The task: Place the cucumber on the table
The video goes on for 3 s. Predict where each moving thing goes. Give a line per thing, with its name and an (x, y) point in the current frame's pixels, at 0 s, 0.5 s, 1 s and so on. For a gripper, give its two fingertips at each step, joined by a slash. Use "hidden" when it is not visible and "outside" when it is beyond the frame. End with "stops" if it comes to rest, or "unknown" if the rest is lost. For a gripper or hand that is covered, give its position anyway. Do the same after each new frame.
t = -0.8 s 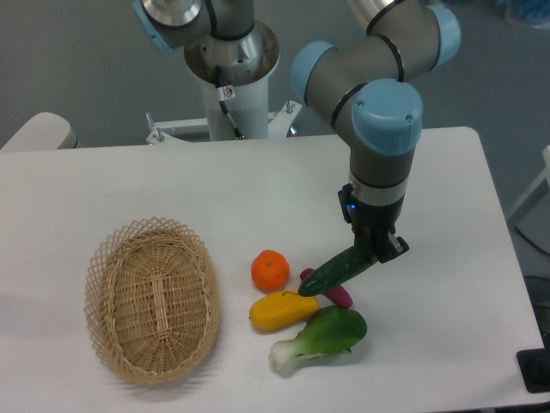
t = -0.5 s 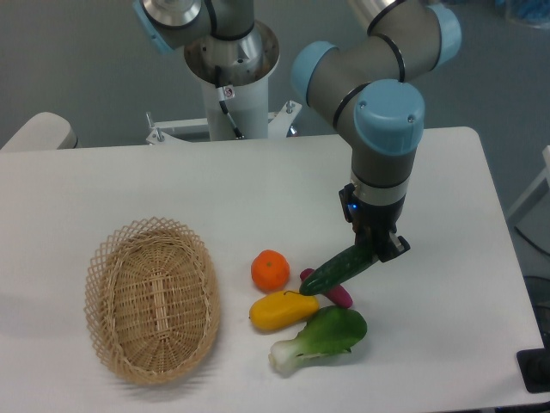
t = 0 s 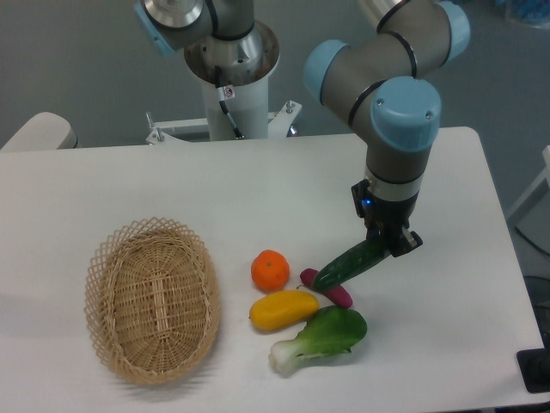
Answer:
green cucumber: (353, 262) (372, 253) (388, 259) (395, 258) (394, 252) stops
gripper: (386, 253)/(373, 238) (404, 247)/(394, 232) (429, 262)/(420, 247) (424, 253)/(416, 239) (421, 249)/(412, 235) (437, 260)/(414, 223) (443, 276)/(415, 238)

